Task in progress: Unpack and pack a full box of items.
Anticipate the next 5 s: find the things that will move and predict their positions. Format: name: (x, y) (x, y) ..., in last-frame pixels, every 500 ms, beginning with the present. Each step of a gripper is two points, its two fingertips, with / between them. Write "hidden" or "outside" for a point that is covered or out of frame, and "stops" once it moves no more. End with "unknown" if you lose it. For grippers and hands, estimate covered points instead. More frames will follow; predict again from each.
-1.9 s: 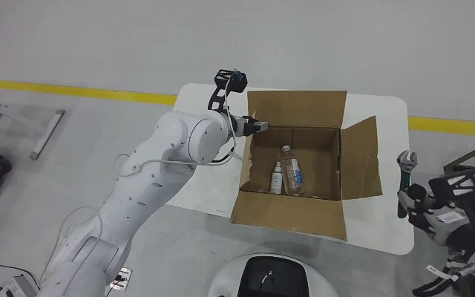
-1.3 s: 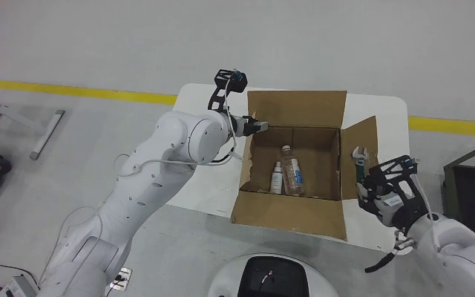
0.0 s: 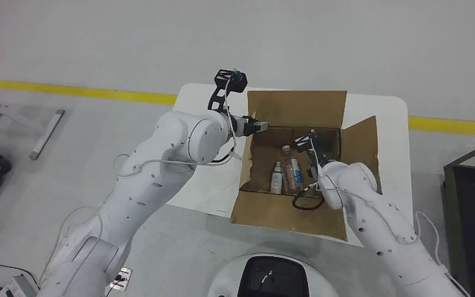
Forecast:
left gripper: (267, 123)/(266, 128) (267, 123)/(266, 128) (267, 123)/(266, 128) (267, 123)/(266, 128) (267, 123)/(266, 128) (266, 122)/(265, 127) (244, 125)/(244, 131) (237, 129)/(237, 134) (248, 130)/(249, 136) (261, 134)/(262, 140) (269, 142)/(269, 148)
right gripper: (310, 172)/(318, 169) (307, 161)/(324, 156) (326, 153)/(345, 147) (375, 150)/(387, 145) (409, 147)/(415, 144) (398, 147)/(403, 144) (363, 150)/(368, 146) (337, 158)/(342, 154) (321, 168)/(325, 163) (324, 163)/(328, 159) (362, 153)/(367, 149)

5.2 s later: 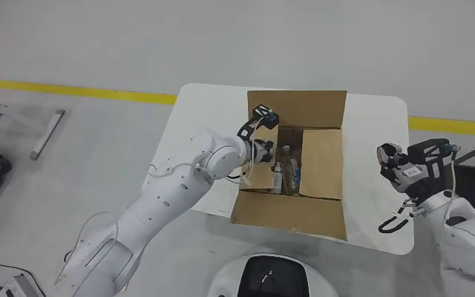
left gripper: (272, 146)/(272, 151) (275, 154)/(275, 159) (272, 158)/(271, 165) (265, 146)/(273, 157) (247, 121)/(273, 146) (243, 119)/(273, 149) (242, 131)/(263, 168) (239, 138)/(258, 179) (228, 151)/(233, 192) (226, 177)/(219, 216) (231, 192)/(226, 226)
right gripper: (378, 148)/(383, 145) (378, 148)/(383, 144) (381, 145)/(386, 141) (378, 144)/(383, 140) (373, 142)/(378, 138) (368, 139)/(373, 136) (369, 147)/(374, 143) (365, 149)/(370, 145) stops

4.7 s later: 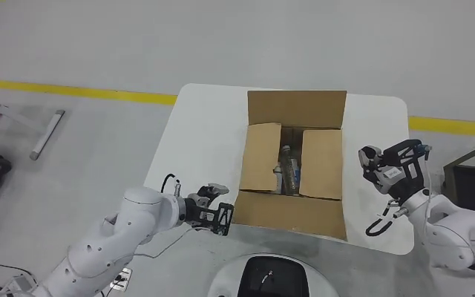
left gripper: (229, 190)/(220, 228) (233, 193)/(230, 225) (238, 196)/(241, 222) (242, 190)/(246, 217) (254, 170)/(253, 211) (256, 154)/(261, 193) (256, 149)/(262, 186) (251, 144)/(256, 186) (243, 149)/(246, 173) (237, 154)/(238, 162) (232, 145)/(240, 173)
right gripper: (360, 151)/(365, 147) (365, 151)/(370, 147) (369, 151)/(375, 147) (375, 152)/(380, 148) (377, 152)/(382, 148) (372, 155)/(377, 151) (337, 171)/(342, 168) (325, 175)/(329, 171) (353, 147)/(358, 144) (377, 120)/(382, 116) (353, 121)/(358, 116)

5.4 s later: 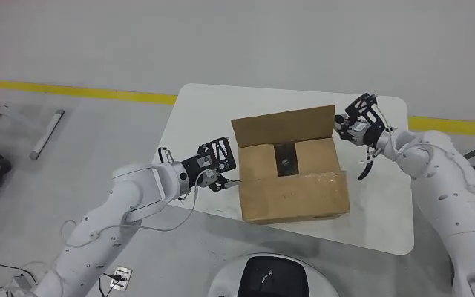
cardboard box: (289, 169) (289, 174) (289, 180) (289, 180) (289, 180) (289, 180) (289, 181) (285, 184) (281, 187) (280, 187) (289, 185)
left gripper: (229, 139)/(241, 181) (229, 139)/(241, 181) (229, 139)/(241, 181) (223, 134)/(237, 177) (206, 140)/(226, 177) (211, 144)/(229, 182) (214, 149)/(232, 187) (211, 155)/(228, 192) (208, 161)/(223, 197) (205, 183)/(213, 210) (224, 184)/(229, 202)
right gripper: (334, 121)/(338, 116) (335, 130)/(339, 125) (337, 140)/(340, 135) (320, 121)/(324, 117) (297, 159)/(301, 155) (333, 160)/(337, 156) (362, 161)/(367, 158) (368, 166)/(373, 163) (373, 171)/(378, 168) (383, 166)/(388, 163) (384, 166)/(390, 162)

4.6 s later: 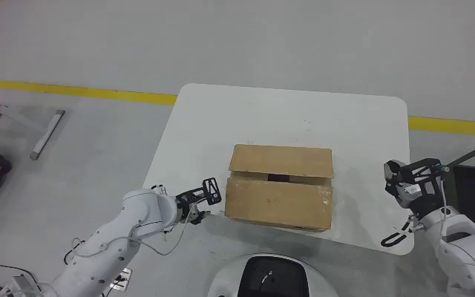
cardboard box: (280, 187) (291, 184) (298, 183) stops
left gripper: (204, 189)/(211, 212) (229, 182)/(233, 199) (231, 173)/(238, 192) (226, 166)/(236, 190) (226, 161)/(236, 189) (226, 156)/(237, 188) (227, 156)/(236, 181) (228, 159)/(233, 171) (226, 158)/(232, 174) (228, 162)/(236, 185) (237, 170)/(239, 176)
right gripper: (385, 165)/(390, 161) (384, 166)/(389, 162) (373, 157)/(378, 154) (354, 156)/(359, 152) (335, 163)/(340, 159) (316, 169)/(321, 166) (309, 172)/(313, 169) stops

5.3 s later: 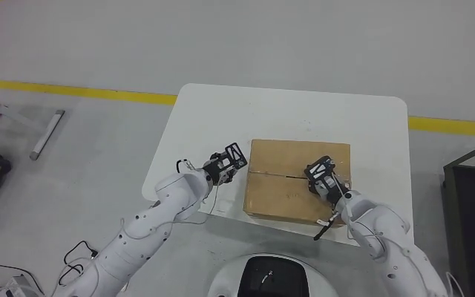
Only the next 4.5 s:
cardboard box: (299, 182) (299, 182) (299, 182) (298, 183) (298, 183) (298, 183) (297, 181) (295, 179) (289, 179) (289, 179)
left gripper: (235, 164)/(237, 169) (237, 159)/(239, 164) (251, 159)/(252, 163) (249, 162)/(251, 167) (236, 165)/(237, 170) (235, 163)/(237, 168) (239, 157)/(241, 162) (244, 151)/(246, 156) (240, 146)/(242, 151) (234, 138)/(237, 144)

